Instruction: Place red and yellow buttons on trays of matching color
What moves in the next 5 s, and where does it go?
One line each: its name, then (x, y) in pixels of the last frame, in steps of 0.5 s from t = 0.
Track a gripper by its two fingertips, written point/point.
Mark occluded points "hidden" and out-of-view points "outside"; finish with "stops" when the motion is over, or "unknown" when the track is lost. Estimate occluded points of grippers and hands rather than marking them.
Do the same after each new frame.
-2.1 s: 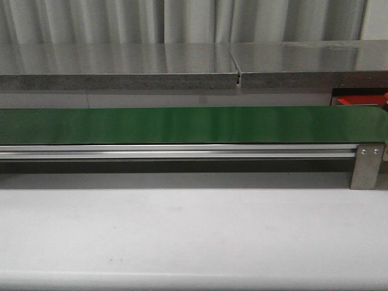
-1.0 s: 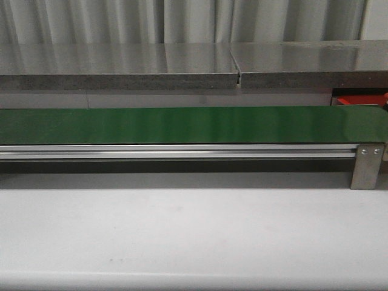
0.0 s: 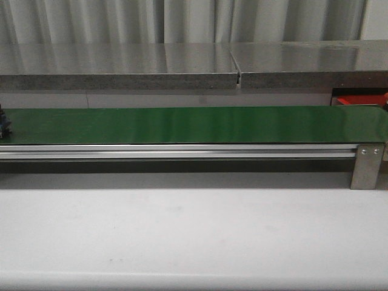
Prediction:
red push button: (1, 115) (16, 113) (30, 111) (46, 110) (65, 110) (84, 110) (104, 109) (123, 109) (142, 109) (161, 109) (180, 109)
yellow push button: hidden hidden hidden hidden hidden hidden hidden hidden hidden (2, 109) (10, 108)

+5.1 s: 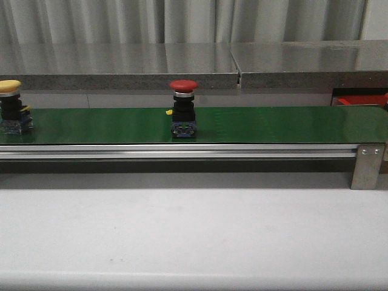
red push button: (184, 109) (202, 109) (221, 109) (239, 109) (248, 104) (358, 47) hidden hidden hidden hidden hidden
yellow push button: (12, 107) (30, 107) (47, 107) (64, 107) (82, 107) (101, 106) (121, 106) (141, 106) (159, 106) (175, 106) (193, 105)
robot's right gripper: outside (296, 16)/(318, 17) (249, 57)/(283, 59) (237, 89)/(268, 90) (241, 89)/(259, 89) (354, 33)/(377, 32) outside outside outside outside outside

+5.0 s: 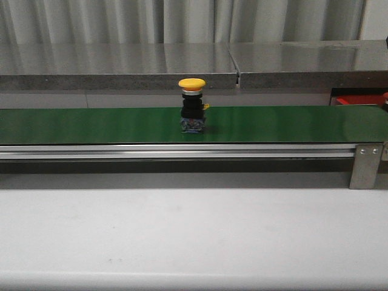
yellow push button: (193, 105) (213, 105) (232, 105) (251, 105) (265, 105) (311, 88) hidden hidden hidden hidden hidden
robot's right gripper: outside outside (331, 68)/(365, 65) (272, 80)/(300, 77) (259, 98)/(277, 96) (281, 77)/(299, 75) outside outside outside outside outside

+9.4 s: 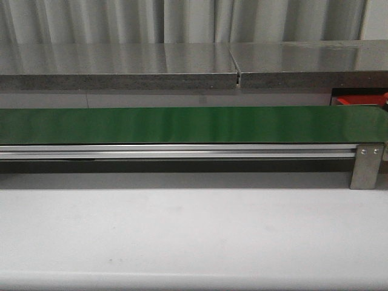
red push button: hidden hidden hidden hidden hidden hidden hidden hidden (4, 110) (13, 107) (28, 107)

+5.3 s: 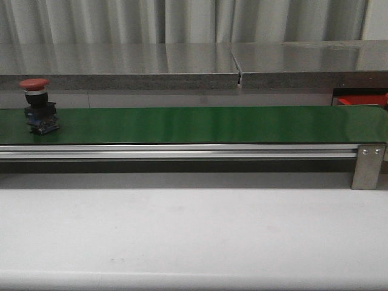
red push button: (39, 107) (56, 106) (73, 106) (93, 106) (111, 106) (128, 106) (145, 106) (162, 105) (179, 105) (196, 105) (207, 105)
yellow push button: hidden hidden hidden hidden hidden hidden hidden (26, 105) (43, 105) (59, 105) (69, 104)
robot's right gripper: outside outside outside outside outside outside outside outside (309, 10)/(345, 10) (232, 34)/(264, 37) (210, 83)/(240, 84)

